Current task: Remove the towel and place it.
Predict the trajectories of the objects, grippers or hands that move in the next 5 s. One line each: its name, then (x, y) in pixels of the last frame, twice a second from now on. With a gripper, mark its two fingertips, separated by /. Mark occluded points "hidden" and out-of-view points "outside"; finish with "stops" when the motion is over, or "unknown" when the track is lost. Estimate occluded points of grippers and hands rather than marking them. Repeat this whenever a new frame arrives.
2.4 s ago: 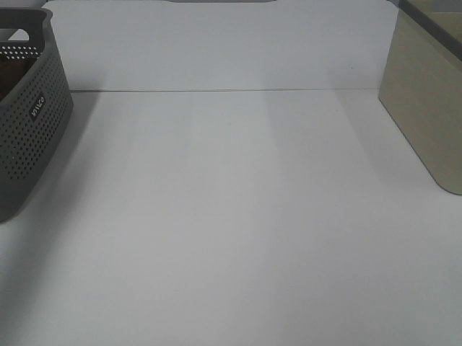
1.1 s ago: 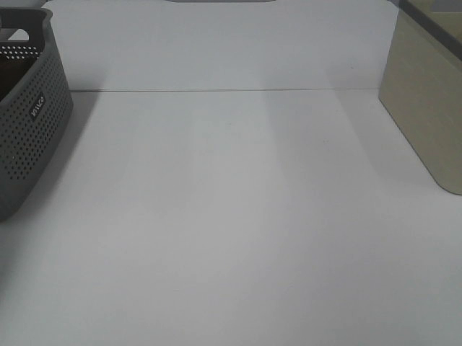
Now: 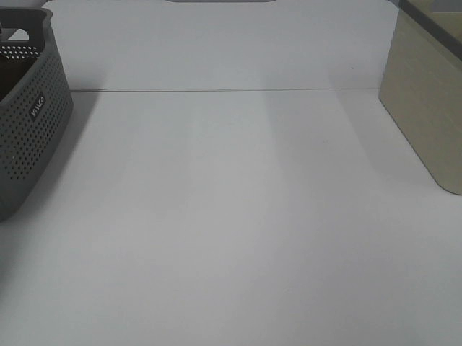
brown towel: (12, 75) (14, 71) (16, 66) (30, 55) (85, 60) (132, 63) (162, 63) (186, 63) (191, 63) (218, 85) (250, 121)
right gripper: outside outside outside outside outside (412, 104)/(431, 89) (316, 98)/(355, 79) (282, 98)/(319, 80) (242, 120)/(284, 99) (259, 114)/(295, 97) (262, 112)/(295, 97)

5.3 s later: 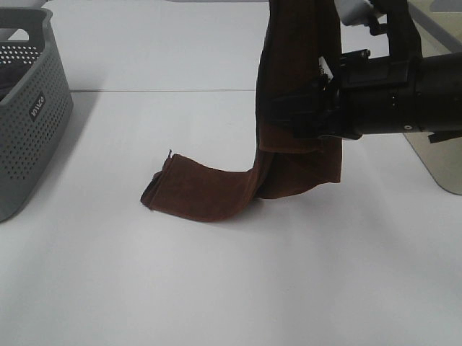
brown towel: (273, 124) (273, 123) (277, 118) (306, 93) (355, 89) (278, 73) (229, 60) (211, 55) (213, 53) (217, 51) (217, 56)
right gripper: (263, 112)/(289, 99) (273, 108)/(278, 102) (284, 101)/(287, 94) outside outside outside outside outside outside outside outside

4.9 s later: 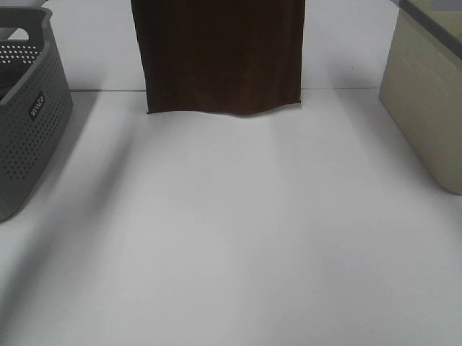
brown towel: (221, 55) (208, 59) (226, 65) (259, 67) (248, 63) (232, 59) (217, 65) (188, 81) (205, 135) (222, 188) (235, 245)

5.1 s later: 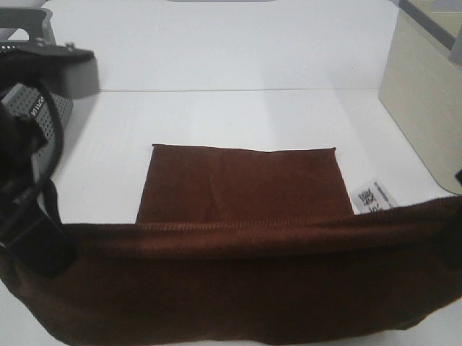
brown towel: (235, 254) (248, 254) stops
left gripper: (59, 270)/(71, 258) outside outside outside outside outside outside (97, 125)/(152, 121) (114, 143)/(162, 137) (127, 157)/(174, 150) (135, 160)/(180, 153)
right gripper: (446, 261)/(439, 248) outside outside outside outside outside outside (408, 109)/(359, 100) (388, 126)/(343, 119) (376, 154)/(333, 149) (356, 161)/(314, 157)

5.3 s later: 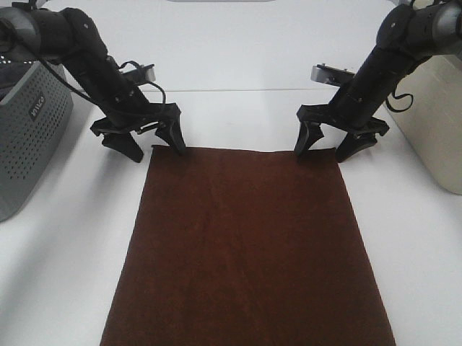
brown towel: (248, 255) (248, 255) (247, 254) (246, 251) (249, 234) (249, 220) (246, 210) (246, 207) (246, 215) (246, 222) (246, 226)
left gripper: (139, 160)/(183, 154) (157, 165)/(182, 161) (165, 164)/(177, 162) (165, 155)/(169, 154) (165, 121)/(169, 120) (166, 86)/(171, 84) (166, 64)/(171, 63) (166, 61)/(170, 59) (168, 74)/(172, 73) (168, 87)/(173, 85) (170, 99)/(175, 98)
right gripper: (339, 160)/(297, 156) (329, 159)/(304, 159) (323, 158)/(310, 159) (320, 153)/(315, 153) (318, 107)/(314, 107) (317, 75)/(313, 75) (316, 56)/(311, 55) (314, 53)/(310, 52) (311, 70)/(307, 69) (309, 87)/(305, 85) (308, 92)/(304, 90)

